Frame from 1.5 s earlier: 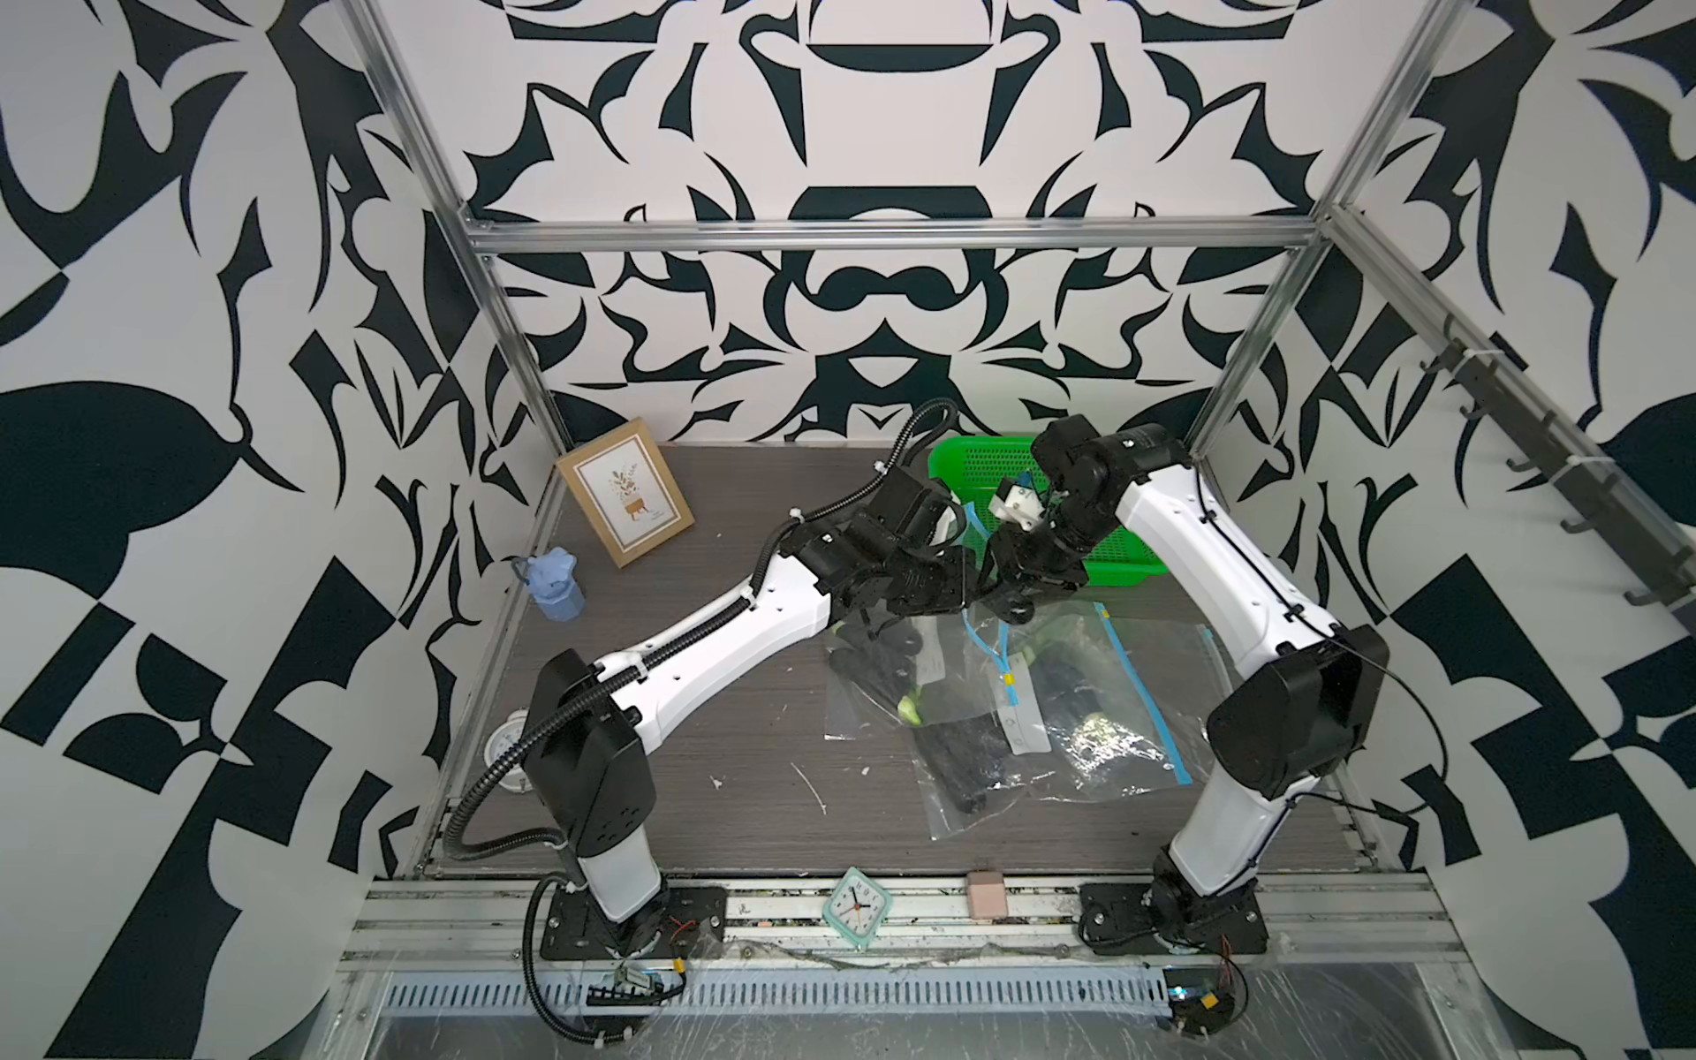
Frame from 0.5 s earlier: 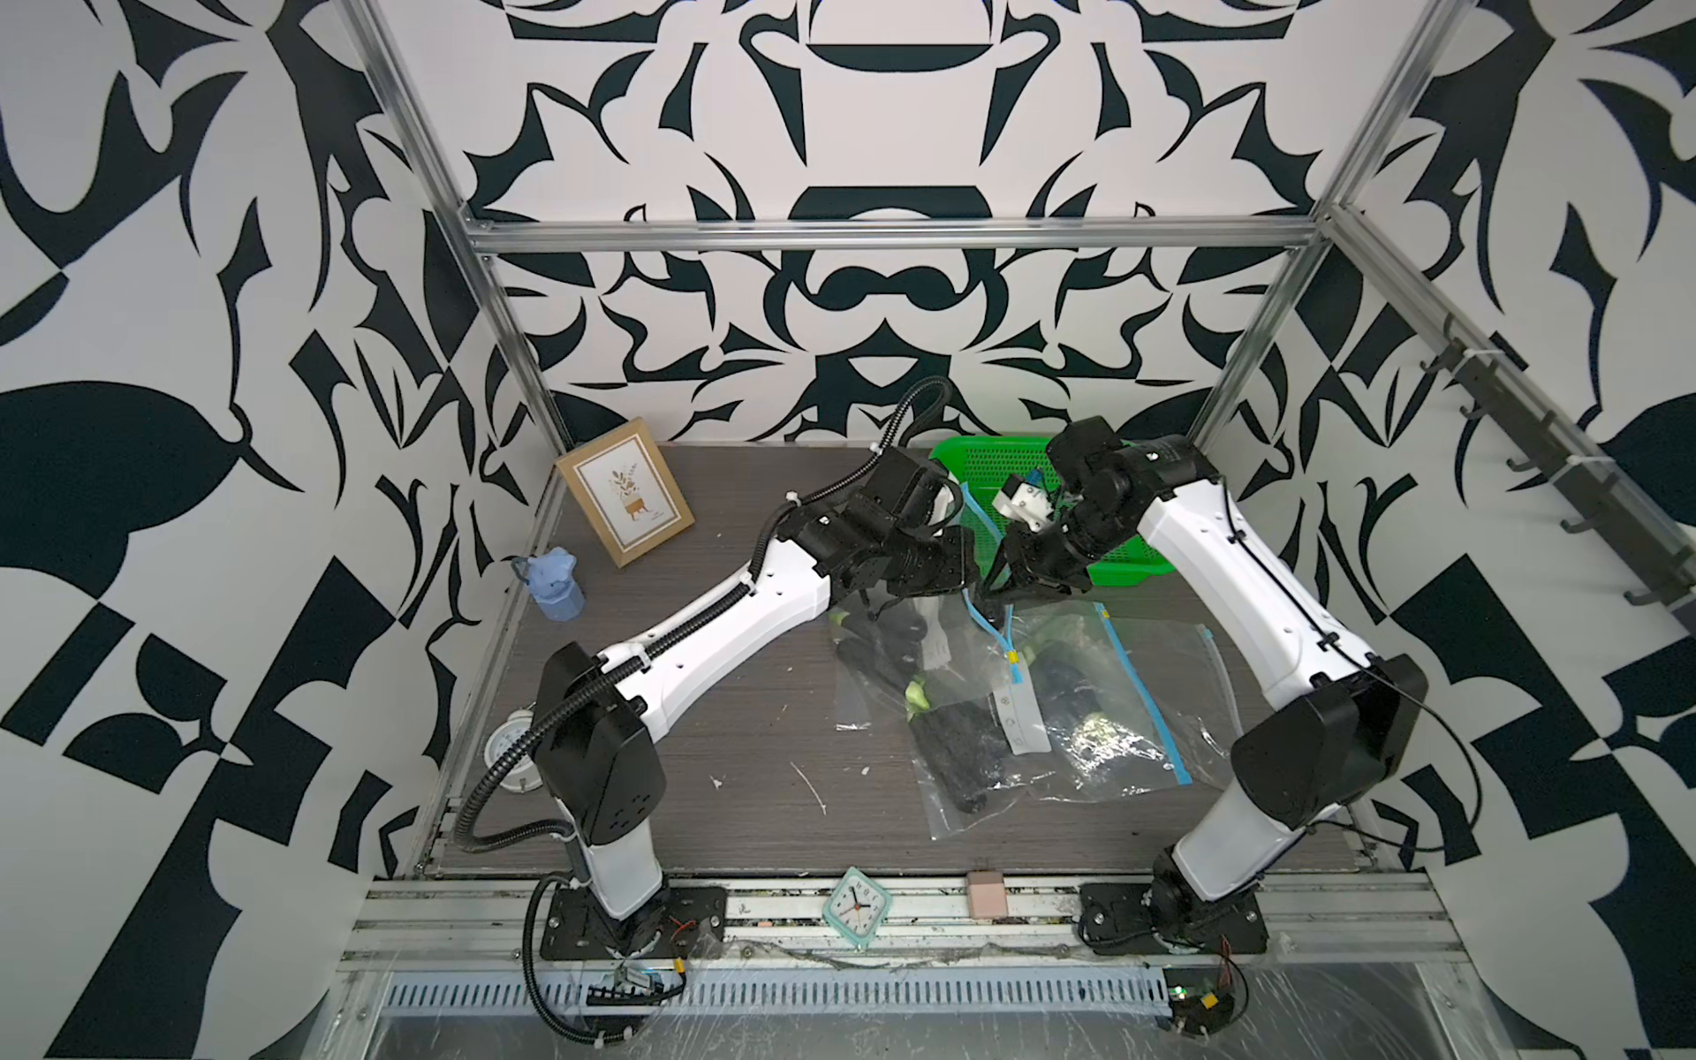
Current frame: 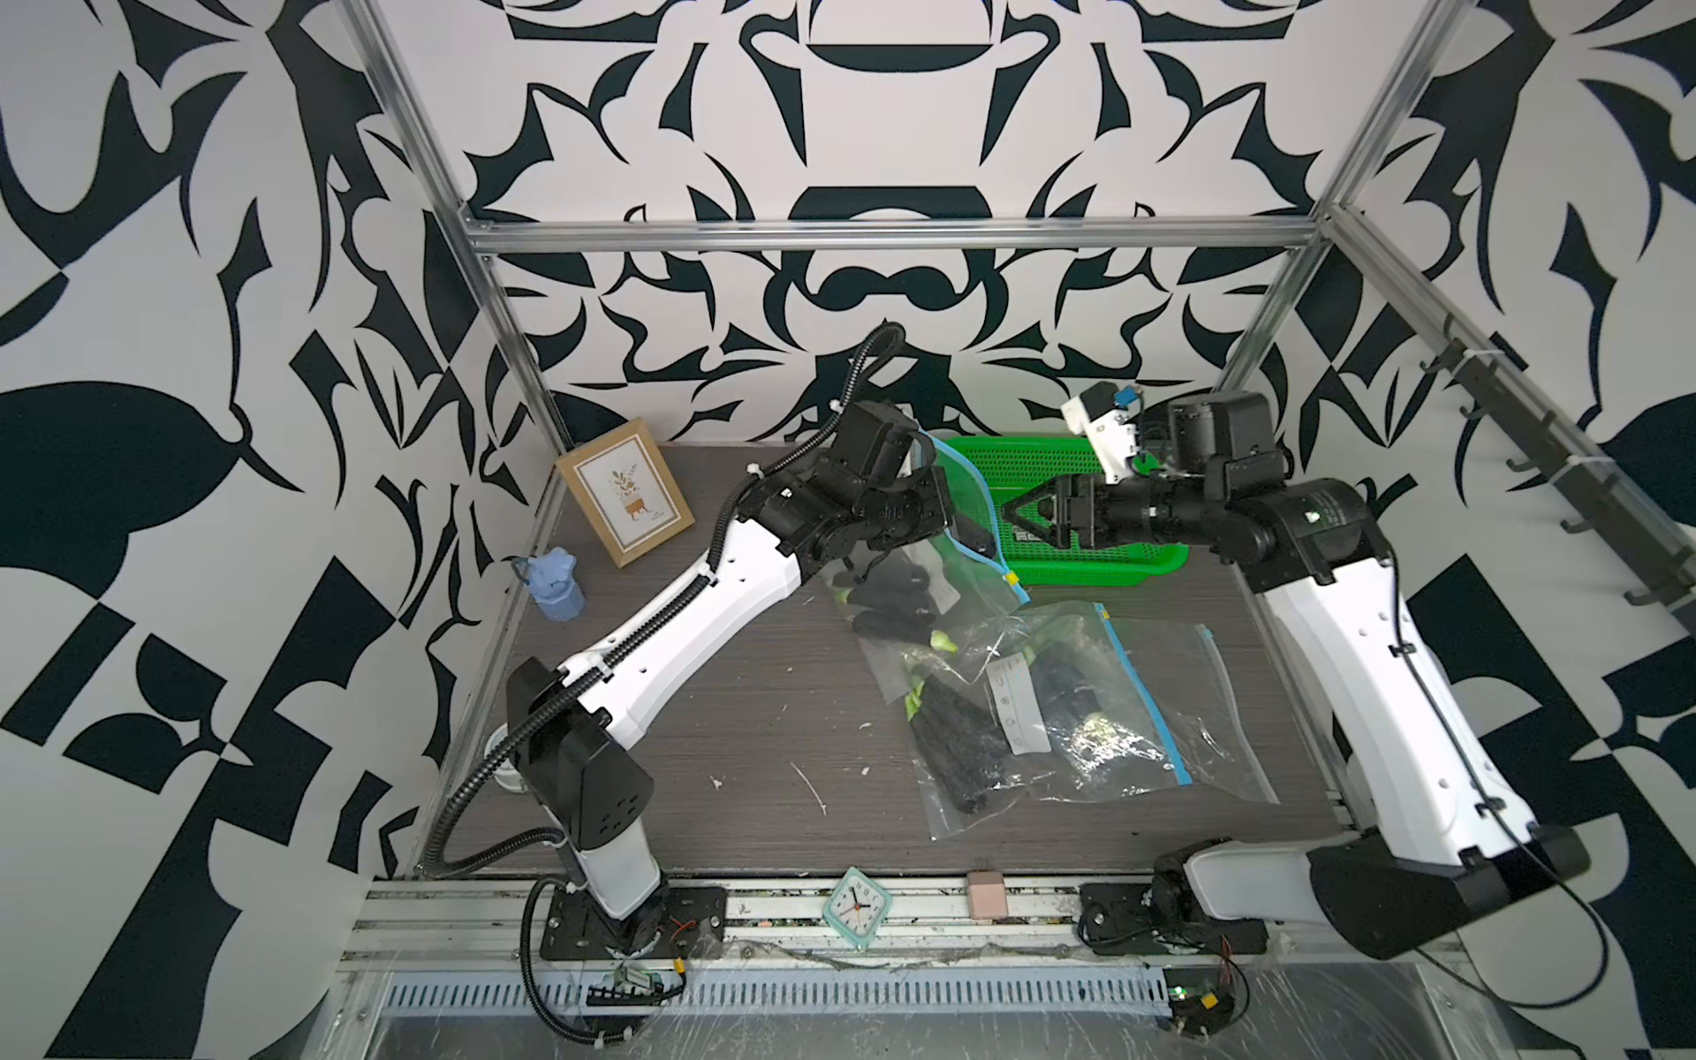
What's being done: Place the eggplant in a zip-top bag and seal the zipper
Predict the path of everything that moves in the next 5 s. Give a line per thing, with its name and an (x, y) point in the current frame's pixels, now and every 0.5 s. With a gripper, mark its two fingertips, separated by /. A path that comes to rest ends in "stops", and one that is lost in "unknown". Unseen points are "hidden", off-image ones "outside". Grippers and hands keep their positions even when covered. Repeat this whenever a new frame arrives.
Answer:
zip-top bag of eggplants: (925, 564) (904, 555) (883, 545) (887, 532) (881, 537) (884, 531) (924, 541) (942, 559) (927, 592) (903, 613) (888, 615)
left gripper: (949, 517)/(949, 525) (925, 496)/(925, 504) (902, 475)/(902, 482) (898, 472)/(898, 480) (896, 469)/(896, 477) (893, 467)/(893, 475) (888, 439)/(888, 447) (904, 446)/(904, 454) (897, 459)/(913, 513) (905, 479)/(918, 531) (912, 497)/(921, 535)
right gripper: (1004, 506)/(1012, 535) (991, 520)/(990, 548) (977, 533)/(968, 560) (968, 526)/(958, 543) (972, 516)/(959, 529) (970, 512)/(964, 520) (970, 500)/(967, 506) (977, 500)/(974, 508) (946, 524)/(943, 532) (933, 533)/(931, 541) (927, 535)/(924, 543)

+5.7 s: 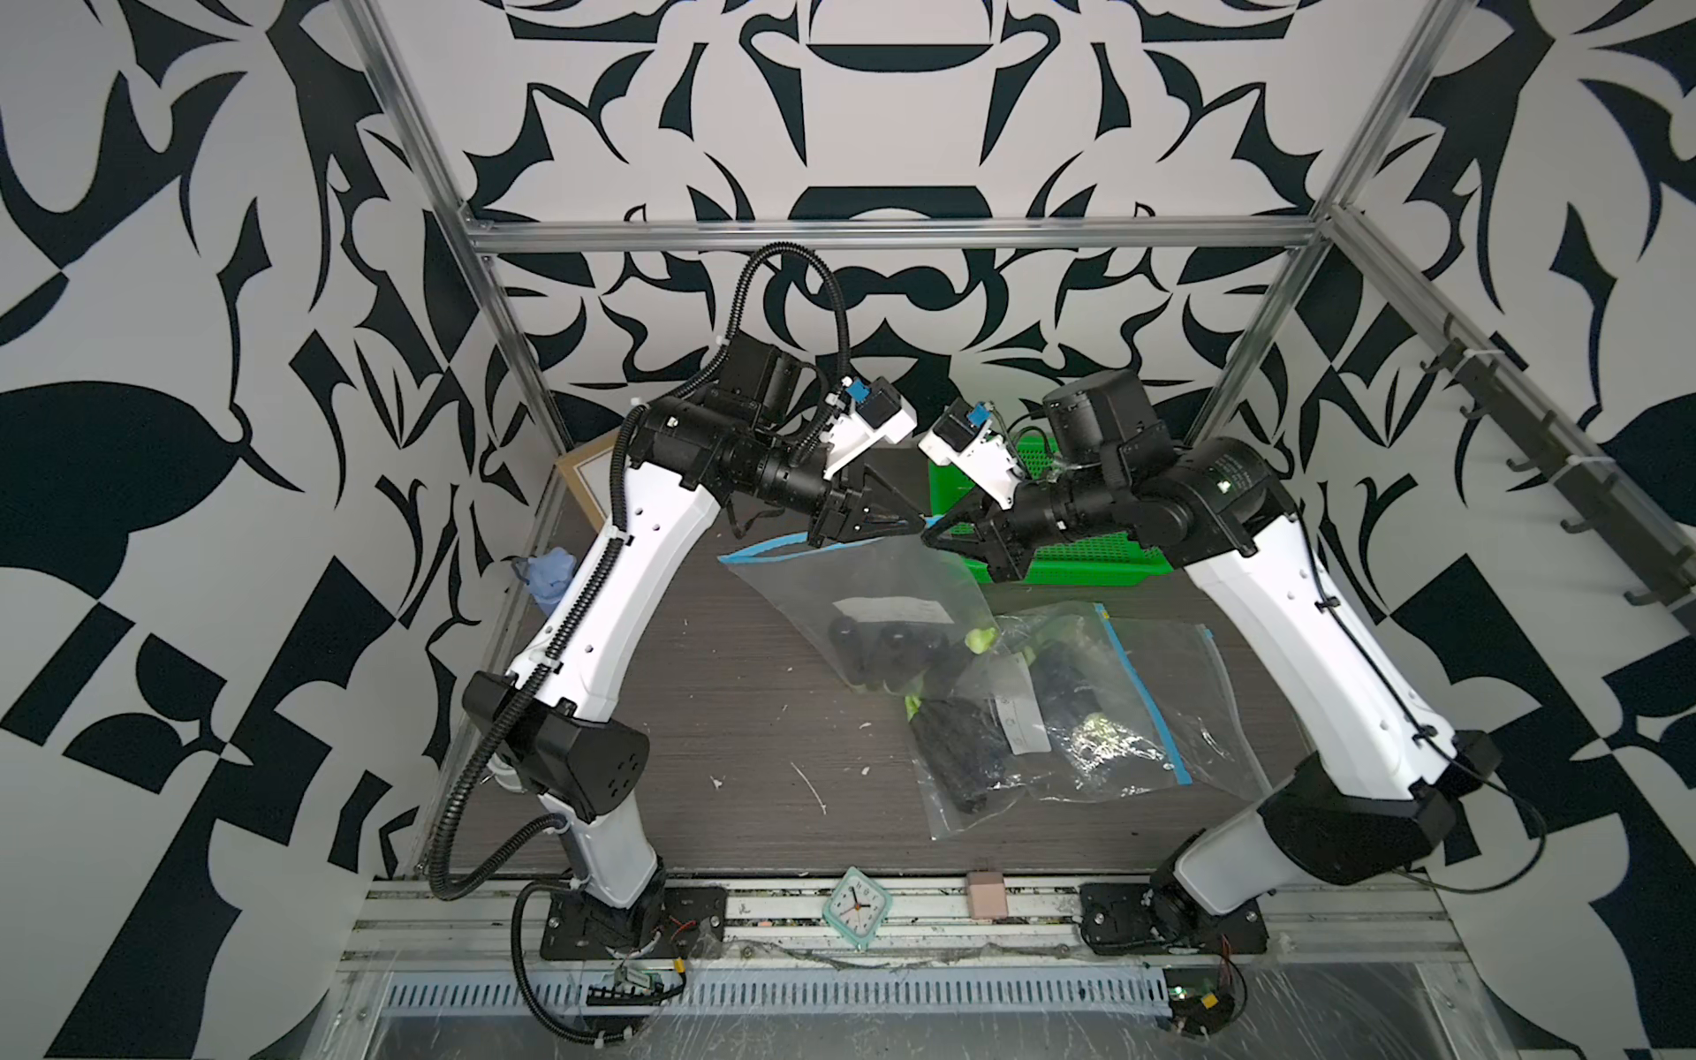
zip-top bag of eggplants: (866, 607) (861, 612) (888, 604) (932, 585) (968, 582) (996, 577) (993, 570) (944, 553) (935, 563) (933, 568) (902, 587)
left gripper: (925, 522)/(922, 530) (922, 527)/(920, 535) (922, 527)/(920, 535) (915, 527)/(913, 535) (908, 524)/(905, 532) (902, 522)/(899, 529) (892, 509)/(889, 517) (877, 469)/(874, 477) (877, 471)/(874, 479) (875, 483)/(873, 491) (837, 467)/(830, 488)
right gripper: (925, 533)/(922, 541) (925, 535)/(922, 543) (954, 514)/(951, 522) (1009, 492)/(1006, 498) (1056, 489)/(1053, 497) (1094, 493)/(1091, 501) (1107, 485)/(1099, 498) (1097, 456)/(1070, 489) (986, 462)/(957, 506) (963, 496)/(947, 521) (922, 517)/(912, 536)

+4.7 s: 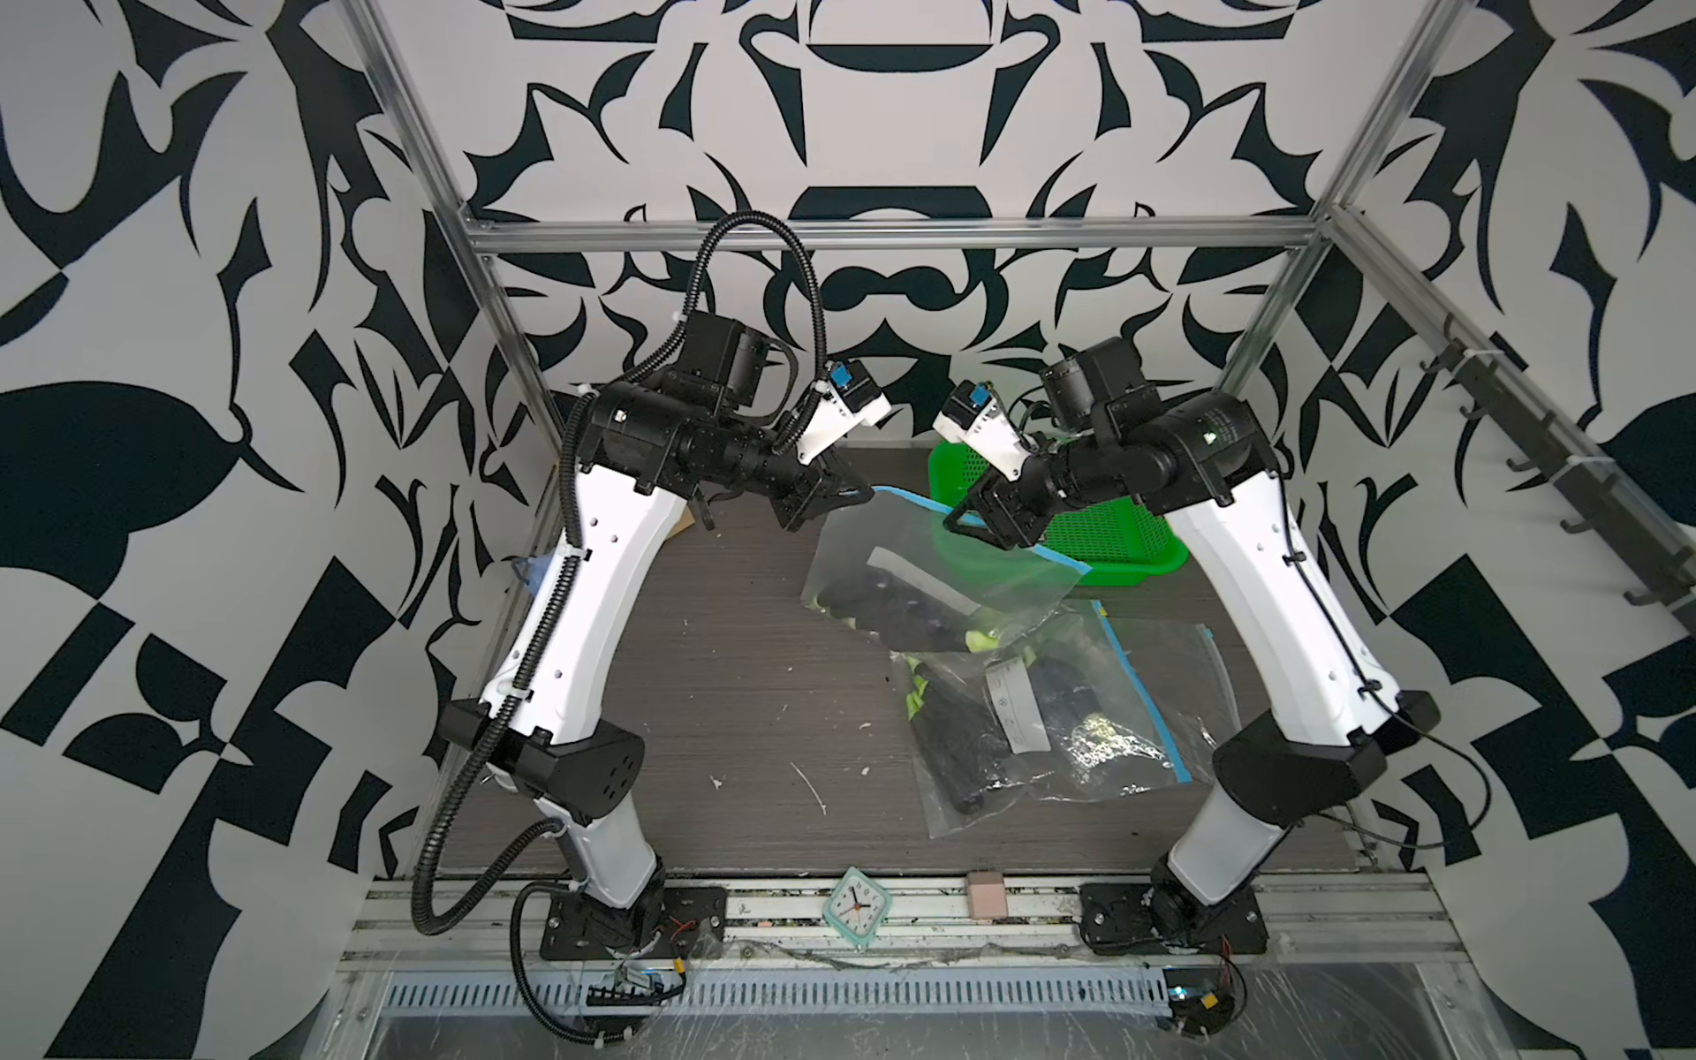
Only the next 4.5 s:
zip-top bag of eggplants: (933, 570) (882, 598) (831, 627) (791, 651) stops
left gripper: (874, 488)/(872, 496) (812, 453)/(803, 482) (750, 418)/(734, 469) (702, 405)/(683, 471) (713, 485)/(708, 531) (714, 528)/(715, 570) (712, 563)/(717, 603) (710, 593)/(718, 632) stops
right gripper: (954, 509)/(943, 527) (901, 523)/(891, 542) (848, 537)/(839, 556) (823, 542)/(818, 561) (910, 508)/(920, 533) (973, 539)/(983, 569) (1030, 586)/(1035, 620) (1066, 616)/(1069, 653) stops

